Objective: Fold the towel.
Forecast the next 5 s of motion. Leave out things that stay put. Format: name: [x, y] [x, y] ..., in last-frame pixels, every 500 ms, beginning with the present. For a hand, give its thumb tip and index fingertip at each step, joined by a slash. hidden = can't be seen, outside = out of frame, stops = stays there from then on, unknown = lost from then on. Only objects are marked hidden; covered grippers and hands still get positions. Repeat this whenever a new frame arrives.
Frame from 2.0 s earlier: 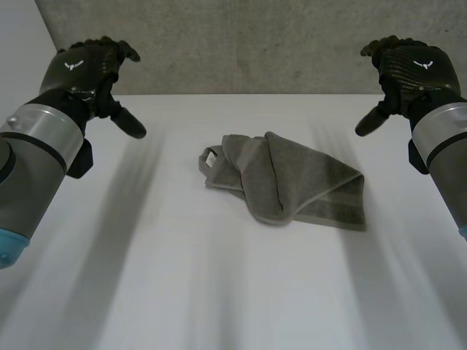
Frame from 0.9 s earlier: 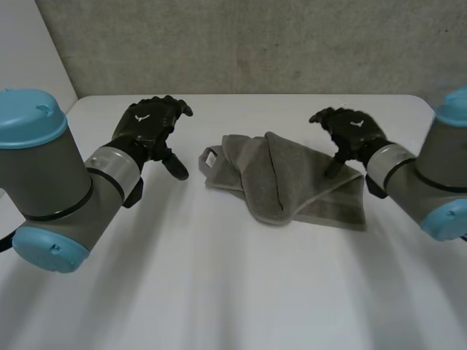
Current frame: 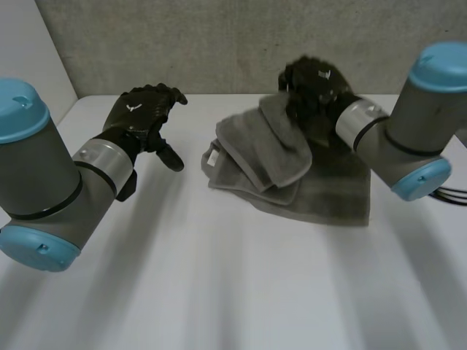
gray towel: [293, 164] [235, 217] [231, 230] [231, 230] [231, 227] [237, 217] [243, 206] [246, 195] [240, 189] [233, 182] [232, 184]
left robot hand: [180, 168]/[185, 102] [154, 148]/[156, 72] [150, 208]/[156, 135] [140, 293]/[155, 222] [147, 288]/[159, 221] [158, 254]/[168, 200] [169, 221]/[176, 180] [175, 195]/[181, 164] [163, 199]/[170, 169] [152, 203]/[159, 173] [145, 226]/[159, 180]
right robot hand: [290, 113]/[282, 89] [198, 219]/[181, 192] [290, 219]/[258, 149] [255, 308]/[215, 240] [221, 286]/[200, 248] [257, 255]/[236, 221] [292, 224]/[272, 194] [317, 200]/[297, 173] [302, 201]/[281, 174] [287, 201]/[265, 174] [305, 199]/[289, 175]

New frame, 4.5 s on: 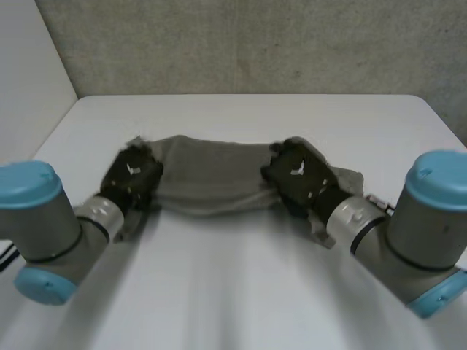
gray towel: [233, 182] [232, 184] [231, 186] [231, 187] [233, 186] [232, 185] [231, 185] [230, 184] [227, 184] [224, 183] [227, 177]
left robot hand: [152, 203]/[159, 173] [145, 226]/[159, 180] [139, 249]/[160, 187] [152, 257]/[167, 205] [148, 217]/[158, 192] [131, 196]/[137, 176] [114, 174]/[117, 160] [99, 166]/[102, 155] [88, 177]/[95, 166] [80, 169]/[88, 159] [99, 154]/[105, 145]
right robot hand: [287, 201]/[265, 174] [305, 199]/[289, 175] [324, 197]/[312, 175] [326, 203]/[310, 174] [326, 206]/[309, 175] [329, 210]/[316, 185] [331, 214]/[322, 194] [333, 216]/[330, 198] [334, 216]/[339, 192] [333, 212]/[334, 195] [346, 166]/[339, 151]

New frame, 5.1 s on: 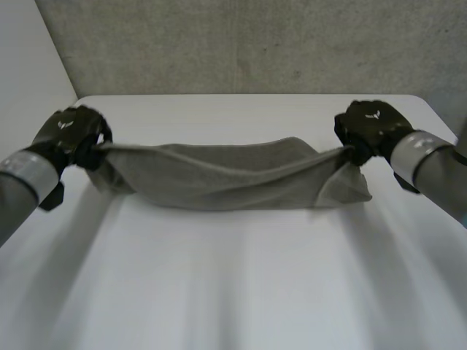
gray towel: [228, 176] [234, 171] [240, 167] [252, 171] [265, 199] [266, 190] [264, 191] [255, 184] [255, 190] stops
left robot hand: [104, 151]/[109, 141] [115, 161]/[121, 151] [126, 171]/[132, 160] [103, 145]/[111, 135] [110, 180]/[120, 166] [97, 171]/[107, 157] [118, 164]/[125, 153] [135, 162]/[140, 148] [137, 184]/[149, 138] [127, 189]/[141, 135] [126, 215]/[142, 161]
right robot hand: [349, 155]/[340, 139] [343, 170]/[332, 152] [337, 185]/[323, 166] [388, 154]/[379, 132] [409, 201]/[409, 187] [412, 176]/[409, 162] [364, 144]/[355, 128] [347, 147]/[336, 129] [348, 160]/[329, 121] [371, 153]/[356, 94] [388, 217]/[375, 186]

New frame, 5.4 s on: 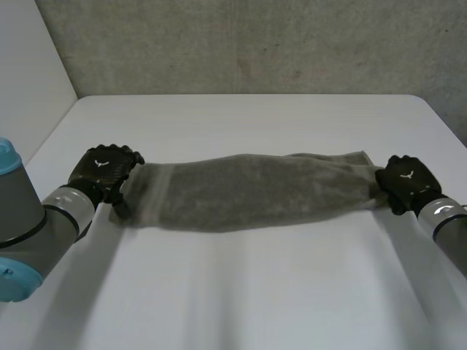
gray towel: [257, 191] [287, 195] [288, 195] [288, 196] [288, 196] [290, 199] [290, 200] [290, 201] [290, 201] [289, 202] [274, 205]
left robot hand: [126, 216]/[143, 163] [134, 225]/[153, 170] [157, 223]/[169, 187] [168, 218]/[176, 197] [156, 211]/[164, 190] [151, 208]/[159, 187] [144, 205]/[151, 185] [138, 203]/[145, 177] [131, 202]/[140, 165] [124, 201]/[135, 153] [121, 198]/[133, 145]
right robot hand: [391, 206]/[379, 182] [430, 195]/[417, 174] [429, 196]/[416, 175] [431, 196]/[418, 176] [438, 201]/[426, 183] [435, 213]/[425, 196] [438, 217]/[430, 201] [411, 203]/[401, 185] [365, 177]/[349, 154] [318, 151]/[298, 124] [237, 191]/[213, 166]

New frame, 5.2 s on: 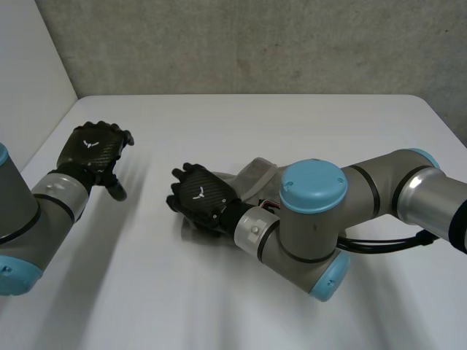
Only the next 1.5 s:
left robot hand: [121, 197]/[132, 143] [172, 176]/[186, 114] [185, 192]/[194, 138] [198, 209]/[201, 163]
right robot hand: [196, 225]/[170, 202] [309, 209]/[277, 152] [323, 225]/[297, 183] [338, 240]/[317, 214]

